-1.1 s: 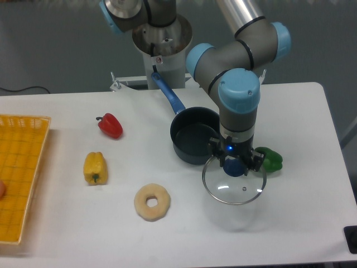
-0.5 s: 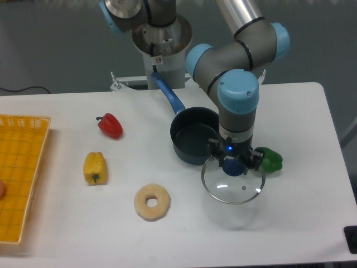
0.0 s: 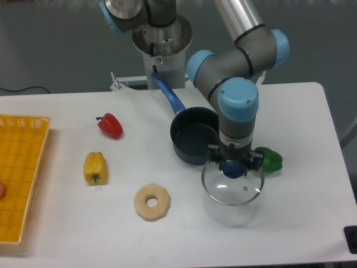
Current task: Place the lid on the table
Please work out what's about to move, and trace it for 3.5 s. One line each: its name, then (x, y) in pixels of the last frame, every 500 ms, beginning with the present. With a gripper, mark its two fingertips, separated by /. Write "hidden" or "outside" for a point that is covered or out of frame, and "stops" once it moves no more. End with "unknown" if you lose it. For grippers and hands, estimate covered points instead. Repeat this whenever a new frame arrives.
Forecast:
glass lid with blue knob: (233, 180) (231, 185) (228, 188) (226, 189) (224, 191) stops
gripper: (242, 173)/(225, 169) (240, 178)/(223, 176) (238, 180)/(220, 178) (236, 181)/(218, 179) (234, 183)/(216, 180) (234, 184)/(214, 181) (236, 184)/(212, 180) (243, 185)/(213, 181)

